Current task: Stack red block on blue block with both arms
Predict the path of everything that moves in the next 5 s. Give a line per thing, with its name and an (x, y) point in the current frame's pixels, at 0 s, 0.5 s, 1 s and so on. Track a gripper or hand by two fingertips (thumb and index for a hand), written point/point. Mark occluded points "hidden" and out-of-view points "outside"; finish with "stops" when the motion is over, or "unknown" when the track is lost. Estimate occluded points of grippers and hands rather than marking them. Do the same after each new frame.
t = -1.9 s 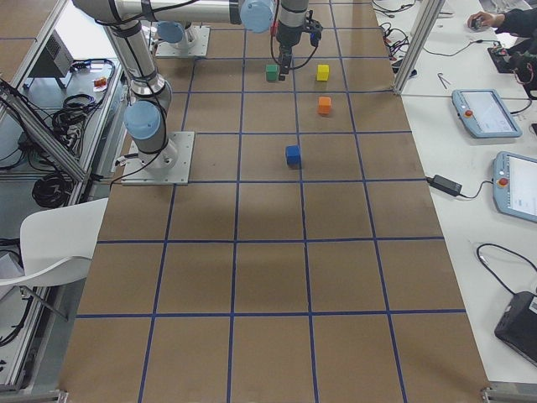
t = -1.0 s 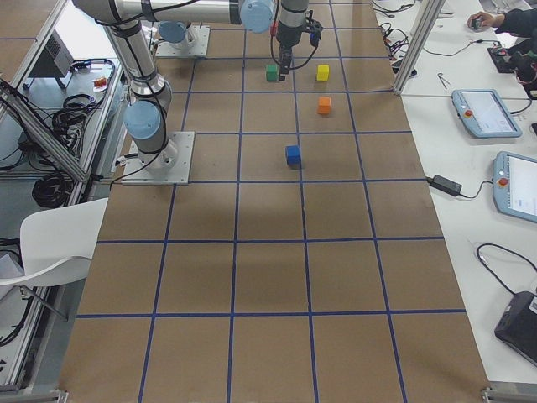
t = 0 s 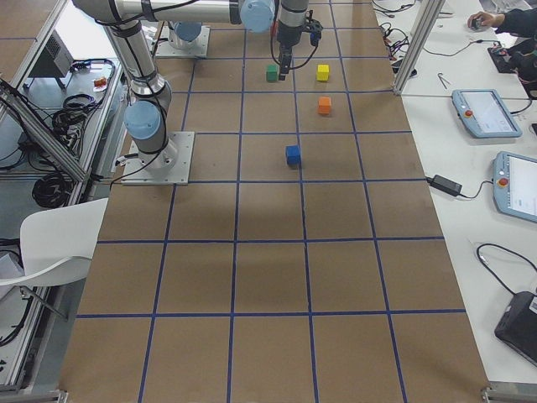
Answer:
red block: (276, 30) hidden hidden hidden hidden (294, 66) (291, 79) (293, 87) stops
robot's left gripper: (275, 11)/(274, 20) (278, 18)/(276, 27) (279, 22)/(277, 28) (286, 23)/(285, 29) (295, 38)/(296, 45) (295, 60)/(296, 66) (294, 72)/(294, 78) (294, 72)/(296, 80) (303, 47)/(305, 57) (301, 1)/(301, 10) outside

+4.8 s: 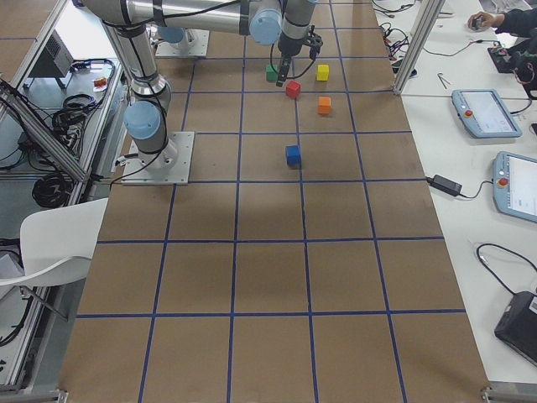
red block: (293, 89) (293, 89) (293, 89) (293, 89) (293, 89) (293, 89) (293, 88) (295, 86) (296, 84) (296, 89) (296, 105)
robot's right gripper: (283, 69)/(279, 85) (293, 63)/(287, 79) (294, 64)/(289, 79) (296, 71)/(291, 85) (298, 75)/(291, 88) (297, 77)/(289, 90) (296, 79)/(289, 91) (294, 80)/(289, 88) (296, 76)/(292, 84) (296, 78)/(293, 87) (295, 96)/(294, 105)

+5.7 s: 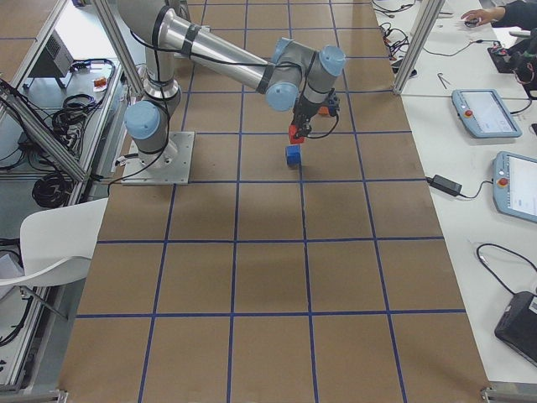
red block: (296, 134) (296, 138) (297, 142) (297, 145) stops
person's hand: (475, 25)/(461, 18) outside outside outside outside outside (506, 53)/(499, 48) (508, 56)/(501, 51) stops
robot's right gripper: (293, 126)/(295, 137) (295, 137)/(298, 148) (296, 137)/(297, 149) (295, 137)/(296, 148) (294, 138)/(295, 149) (293, 137)/(295, 149) (294, 133)/(296, 151) (296, 124)/(299, 143) (296, 95)/(300, 113) (293, 76)/(297, 93) (287, 67)/(291, 84)

